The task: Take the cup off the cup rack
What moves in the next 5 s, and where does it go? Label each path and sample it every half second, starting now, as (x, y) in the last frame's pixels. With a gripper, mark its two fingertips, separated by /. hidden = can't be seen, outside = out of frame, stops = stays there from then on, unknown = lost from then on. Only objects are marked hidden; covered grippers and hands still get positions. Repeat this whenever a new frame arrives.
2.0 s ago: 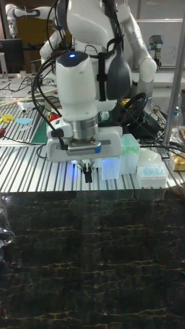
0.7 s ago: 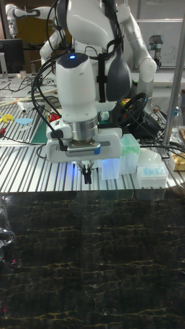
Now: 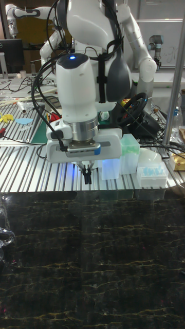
robot gripper: (86, 184)/(90, 184) (80, 187)/(84, 187) (74, 190)/(78, 190) (70, 193)/(73, 193) (65, 200)/(68, 200) (60, 207)/(64, 207) (59, 209)/(63, 209) (60, 208)/(64, 209) (61, 207)/(65, 208) (48, 212)/(51, 213) (40, 215)/(43, 216)

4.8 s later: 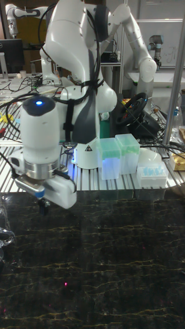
robot gripper: (42, 214)/(45, 215) (36, 217)/(39, 218) (30, 220)/(32, 222) (25, 223)/(26, 225) (16, 228)/(17, 230) (12, 229)/(13, 233) (11, 228)/(12, 236) (9, 226)/(11, 239) (8, 224)/(10, 239) (7, 221)/(8, 236) (6, 219)/(6, 233)

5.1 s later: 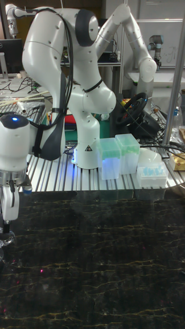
clear plastic cup with handle: (1, 239) (1, 239) (1, 239) (1, 239) (1, 239) (1, 239) (1, 239) (1, 237) (1, 235) (1, 232) (1, 228)
robot gripper: (6, 219)/(6, 233) (6, 222)/(6, 236) (6, 225)/(5, 240) (5, 228)/(5, 242) (4, 232)/(4, 241) (4, 235)/(4, 240) (3, 236)/(3, 239) (3, 234)/(3, 237) (2, 231)/(3, 235) (1, 229)/(2, 232) (3, 223)/(4, 226)

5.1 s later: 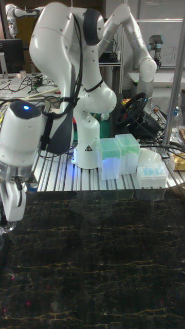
clear plastic cup with handle: (1, 227) (1, 221) (1, 216) (5, 214) (12, 219) (20, 223) (27, 232) (35, 244) (36, 246) (37, 247) (37, 248)
robot gripper: (3, 222)/(4, 225) (3, 215)/(4, 219) (3, 209)/(5, 213) (8, 207)/(11, 211) (19, 210)/(22, 214) (31, 214)/(33, 217) (39, 222)/(42, 225) (46, 233)/(49, 236) (47, 235)/(49, 238) (48, 237)/(51, 240) (48, 237)/(50, 240)

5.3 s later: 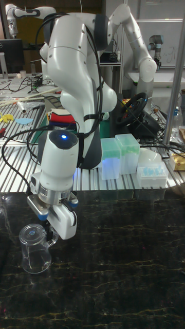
robot gripper: (47, 238)/(50, 241) (47, 238)/(50, 241) (47, 238)/(50, 241) (47, 238)/(50, 241) (47, 238)/(49, 241) (47, 238)/(49, 241) (47, 238)/(50, 242) (45, 236)/(52, 243) (44, 233)/(54, 245) (46, 230)/(54, 240) (47, 227)/(55, 235)

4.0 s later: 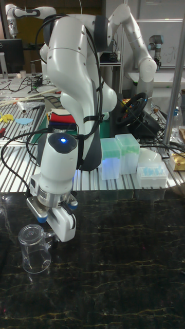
robot gripper: (44, 233)/(54, 245) (46, 230)/(54, 240) (47, 227)/(55, 235) (49, 223)/(55, 230) (51, 220)/(56, 225) (52, 217)/(56, 220) (54, 213)/(57, 215) (60, 212)/(63, 214) (68, 211)/(72, 212) (77, 207)/(81, 207) (79, 204)/(83, 205)

